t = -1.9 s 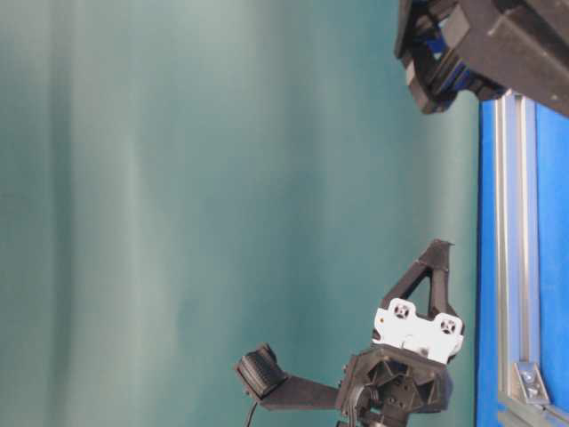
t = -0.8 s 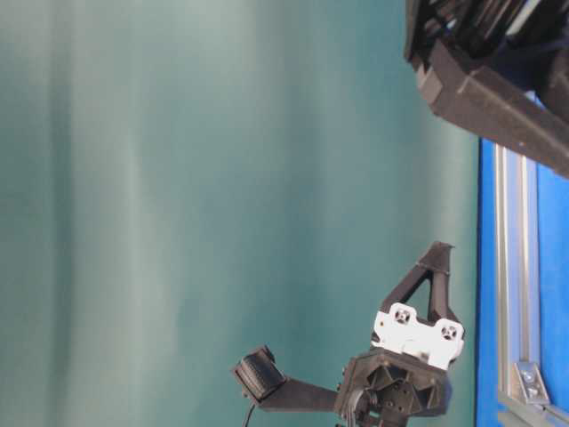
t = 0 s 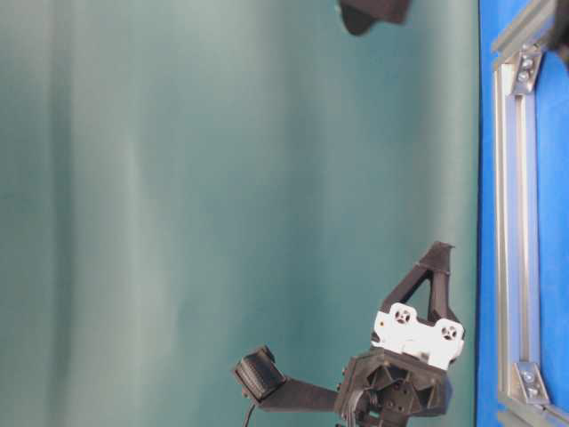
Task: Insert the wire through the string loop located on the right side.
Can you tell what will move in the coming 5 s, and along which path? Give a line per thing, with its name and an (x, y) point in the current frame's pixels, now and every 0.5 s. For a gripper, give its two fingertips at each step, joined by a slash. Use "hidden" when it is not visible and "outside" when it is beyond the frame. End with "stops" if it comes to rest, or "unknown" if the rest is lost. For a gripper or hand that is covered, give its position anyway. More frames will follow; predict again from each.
right gripper: outside outside outside outside outside (567, 79)/(567, 70) (567, 78)/(567, 69) (567, 78)/(567, 69) (567, 59)/(567, 50) outside outside

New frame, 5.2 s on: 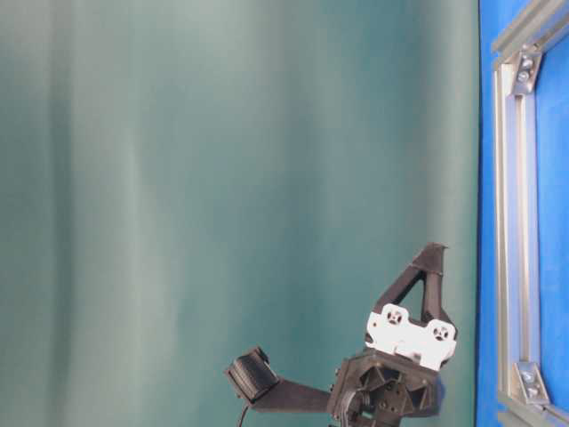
left gripper: (437, 244)/(438, 246) (437, 244)/(438, 246) (437, 245)/(439, 246) (437, 245)/(439, 246) (437, 245)/(439, 246) (437, 245)/(439, 246) (437, 245)/(439, 246) (437, 245)/(439, 246) (437, 245)/(439, 246) (461, 245)/(462, 248) (519, 247)/(519, 250)

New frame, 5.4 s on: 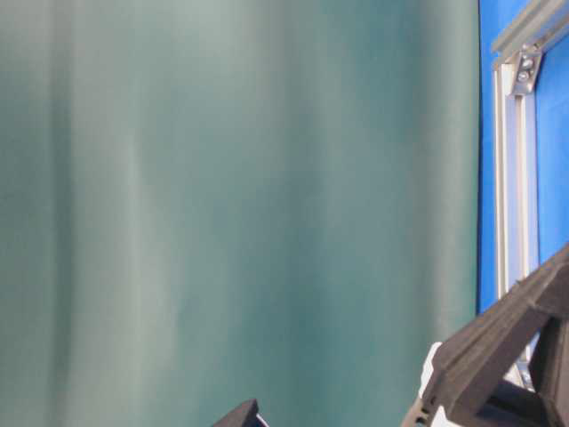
left gripper: (567, 249)/(567, 253) (560, 177)/(563, 179) (517, 1)/(521, 3) (504, 0)/(508, 0) (520, 0)/(493, 0) outside outside outside outside outside outside

